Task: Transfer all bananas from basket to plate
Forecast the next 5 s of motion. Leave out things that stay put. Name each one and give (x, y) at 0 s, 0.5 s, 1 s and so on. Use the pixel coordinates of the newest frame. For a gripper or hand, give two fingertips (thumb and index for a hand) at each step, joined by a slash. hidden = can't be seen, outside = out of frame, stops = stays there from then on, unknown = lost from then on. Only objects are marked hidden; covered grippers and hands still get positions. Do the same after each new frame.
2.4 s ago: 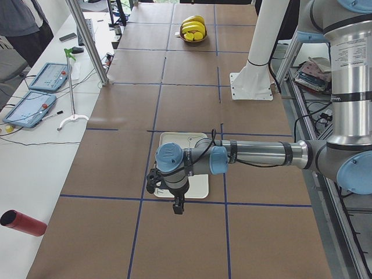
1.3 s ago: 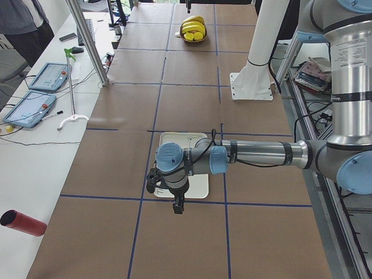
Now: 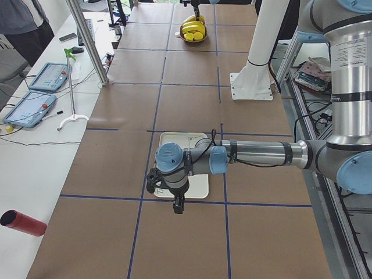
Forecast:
yellow banana: (194, 20) (188, 17) (182, 15) (179, 30) (175, 44) (172, 55) hidden hidden (179, 67) stops
hand on the left: outside outside outside outside outside (19, 38)/(20, 44) (25, 50)/(27, 55) (31, 62)/(33, 66) (24, 59)/(27, 64) (20, 60)/(22, 65) (17, 61)/(18, 66)
hand on the right: outside outside outside outside outside (66, 22)/(69, 23) (47, 40)/(52, 43) (29, 59)/(34, 62) (23, 54)/(27, 59) (20, 51)/(25, 55) (18, 47)/(23, 52)
robot's left gripper: (182, 209)/(185, 188) (182, 209)/(184, 188) (178, 204)/(182, 184) (152, 175)/(161, 157) (153, 136)/(158, 120) (164, 105)/(164, 90) (167, 86)/(164, 71) (169, 79)/(165, 65) (176, 74)/(172, 60) (177, 74)/(174, 61) (176, 71)/(174, 66)
robot's right gripper: (198, 23)/(197, 20) (195, 20)/(194, 18) (187, 18)/(186, 16) (179, 31)/(177, 29) (177, 47)/(176, 45) (177, 62)/(176, 61) (181, 70)/(181, 70) (183, 72)/(183, 72) stops

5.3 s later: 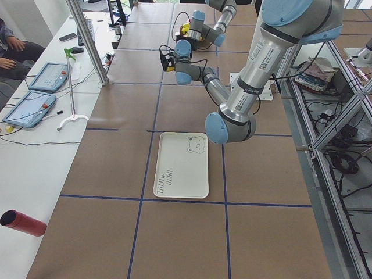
yellow banana: (181, 69) (175, 80) (170, 100) (173, 127) (176, 155) (178, 176) (176, 179) stops
hand on the left: (15, 62)/(16, 66) (22, 68)/(22, 73) (23, 71)/(23, 77) (24, 67)/(25, 72) (25, 63)/(27, 67) (26, 60)/(28, 64) outside (7, 19)/(4, 24) outside outside outside
hand on the right: (16, 45)/(22, 50) (32, 47)/(37, 51) (40, 50)/(45, 52) (34, 52)/(39, 56) (29, 55)/(34, 60) (26, 57)/(30, 63) outside (5, 15)/(8, 20) (8, 25)/(11, 31) (12, 39)/(14, 45) (20, 48)/(22, 54)
robot's left gripper: (176, 71)/(174, 66) (173, 75)/(171, 70) (160, 105)/(158, 100) (166, 150)/(164, 145) (172, 172)/(172, 167) (172, 178)/(171, 169) (171, 175)/(169, 159) (167, 165)/(165, 148) stops
robot's right gripper: (185, 72)/(184, 73) (183, 69)/(183, 69) (177, 66)/(178, 62) (174, 57)/(175, 51) (172, 52)/(173, 46) (172, 52)/(173, 45) (174, 47)/(174, 41) (184, 36)/(182, 29) (193, 26)/(192, 19) stops

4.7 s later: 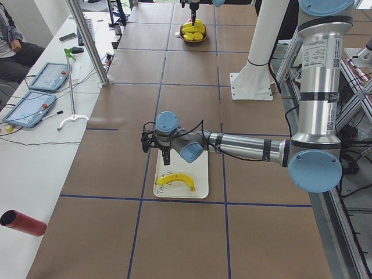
yellow banana: (194, 25) (194, 25) (194, 23) (195, 20) (195, 17) (190, 18) (185, 19) hidden hidden hidden hidden
hand on the left: outside (26, 55)/(28, 58) (28, 56)/(30, 60) (31, 58)/(32, 62) (33, 60)/(34, 64) (19, 38)/(20, 39) (3, 14)/(5, 13) outside outside outside outside
hand on the right: (13, 47)/(16, 52) (26, 50)/(28, 55) (28, 52)/(31, 57) (30, 54)/(33, 59) (31, 57)/(35, 61) (20, 37)/(22, 37) (7, 16)/(8, 11) (7, 15)/(6, 10) stops
robot's left gripper: (166, 162)/(164, 146) (166, 162)/(164, 146) (166, 162)/(164, 145) (166, 162)/(164, 145) (166, 162)/(164, 145) (166, 158)/(164, 141) (160, 133)/(156, 117) (162, 103)/(157, 89) (167, 83)/(161, 69) (173, 72)/(167, 59) (175, 72)/(169, 59)
robot's right gripper: (193, 27)/(192, 21) (194, 27)/(194, 22) (195, 28)/(195, 24) (195, 28)/(195, 25) (197, 22)/(196, 18) (194, 16)/(193, 13) (186, 23)/(185, 21) (182, 39)/(181, 37) (180, 55)/(180, 53) (182, 65)/(181, 65) (183, 67)/(183, 66)

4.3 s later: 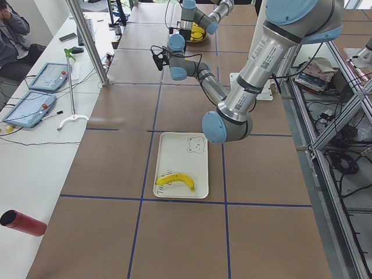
yellow banana: hidden hidden hidden (183, 65) (181, 68) (179, 77) (176, 85) (173, 103) (172, 138) (179, 160) (175, 169)
hand on the left: outside outside outside outside (5, 10)/(2, 6) (5, 11)/(3, 7) (5, 13)/(3, 8) (5, 14)/(3, 9) (6, 14)/(4, 10) (8, 18)/(10, 22) (9, 19)/(12, 22)
robot's left gripper: (172, 74)/(166, 61) (175, 71)/(169, 59) (175, 73)/(169, 61) (176, 71)/(172, 62) (176, 69)/(173, 63) (175, 68)/(172, 63) (170, 77)/(168, 72) (160, 104)/(157, 99) (164, 144)/(161, 139) (170, 166)/(167, 160) (167, 176)/(162, 164)
robot's right gripper: (181, 63)/(181, 62) (183, 67)/(183, 66) (183, 67)/(183, 66) (183, 67)/(183, 66) (183, 67)/(183, 67) (183, 67)/(183, 66) (179, 61)/(180, 60) (173, 55)/(175, 51) (170, 45)/(171, 38) (171, 39)/(170, 31) (172, 38)/(171, 30)

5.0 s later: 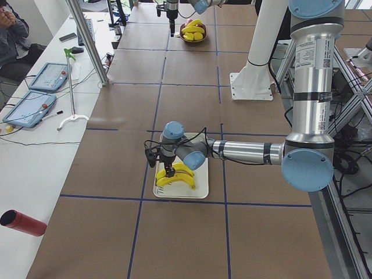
yellow banana: (194, 30) (194, 30) (194, 30) (194, 30) (194, 30) (194, 30) (193, 28) (193, 24) (193, 20) (188, 26) (180, 38)
hand on the left: (9, 19)/(12, 22) (14, 23)/(16, 27) (19, 28)/(21, 31) (24, 33)/(26, 36) (21, 32)/(24, 35) (18, 31)/(21, 34) (16, 31)/(20, 33) stops
hand on the right: (9, 16)/(7, 13) (28, 16)/(28, 12) (47, 16)/(49, 11) (66, 15)/(69, 10) (50, 20)/(52, 18) (32, 26)/(31, 28) (21, 30)/(19, 33) stops
robot's left gripper: (167, 176)/(162, 164) (165, 167)/(159, 151) (161, 152)/(156, 136) (160, 149)/(156, 133) (159, 149)/(155, 133) (159, 149)/(155, 133) (160, 148)/(155, 132) (159, 148)/(155, 132) (159, 148)/(155, 132) (158, 143)/(153, 127) (158, 119)/(152, 105)
robot's right gripper: (172, 38)/(171, 30) (177, 34)/(175, 27) (187, 26)/(184, 18) (191, 28)/(188, 19) (193, 32)/(190, 23) (194, 34)/(191, 26) (194, 33)/(192, 26) (194, 32)/(192, 27) (194, 27)/(192, 23) (189, 23)/(187, 19) (180, 40)/(179, 36)

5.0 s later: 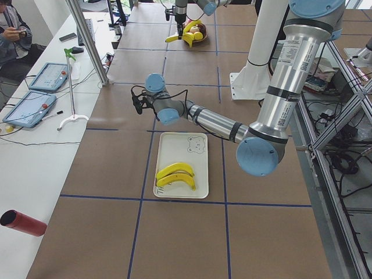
yellow banana: (180, 38) (178, 50) (177, 62) (176, 71) (177, 72) (178, 72) (175, 80) (172, 89) (171, 104) (173, 129) (174, 153)
robot's left gripper: (158, 118)/(152, 104) (162, 94)/(156, 80) (169, 81)/(162, 68) (171, 78)/(165, 66) (173, 77)/(167, 66) (172, 76)/(168, 70) (171, 75)/(168, 70) (166, 82)/(164, 78) (156, 112)/(153, 107) (158, 148)/(156, 143) (161, 163)/(159, 157)
robot's right gripper: (179, 41)/(179, 38) (176, 60)/(176, 58) (176, 69)/(176, 68) (177, 72)/(177, 71) (179, 73)/(179, 72) (180, 73)/(179, 72) (180, 73)/(179, 71) (176, 69)/(176, 67) (171, 64)/(172, 58) (170, 53)/(170, 46) (170, 50)/(170, 43)

